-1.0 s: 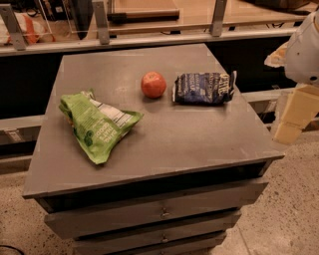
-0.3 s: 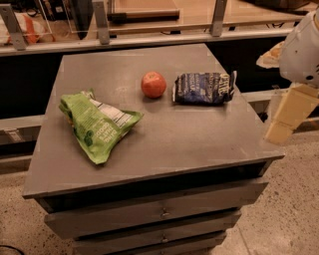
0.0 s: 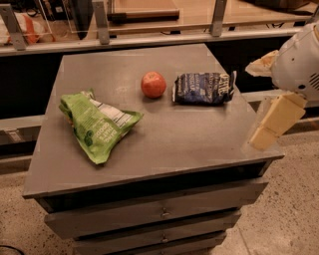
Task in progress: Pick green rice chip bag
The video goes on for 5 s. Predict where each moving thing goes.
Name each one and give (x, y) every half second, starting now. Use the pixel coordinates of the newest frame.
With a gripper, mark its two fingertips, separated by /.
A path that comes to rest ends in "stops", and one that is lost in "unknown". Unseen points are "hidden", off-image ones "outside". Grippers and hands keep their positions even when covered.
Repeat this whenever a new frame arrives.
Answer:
green rice chip bag: (99, 125) (99, 125) (99, 125) (99, 125) (99, 125) (99, 125) (99, 125) (99, 125) (99, 125) (99, 125) (96, 119)
robot gripper: (248, 152)/(246, 69) (203, 155)/(219, 77) (154, 154)/(183, 79) (149, 153)/(180, 78) (133, 147)/(168, 81) (118, 144)/(154, 85) (106, 142)/(139, 88) (96, 144)/(123, 90) (87, 144)/(115, 91) (85, 144)/(109, 97) (82, 135)/(103, 96)

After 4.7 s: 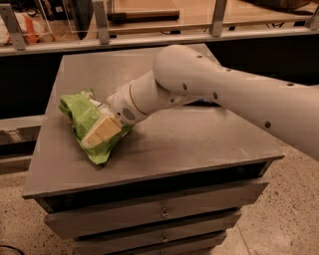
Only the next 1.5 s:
green rice chip bag: (99, 125) (95, 116) (91, 107) (88, 101)
robot gripper: (84, 144)/(107, 100) (82, 130)/(101, 94) (80, 115)/(95, 88) (79, 105)/(92, 84)

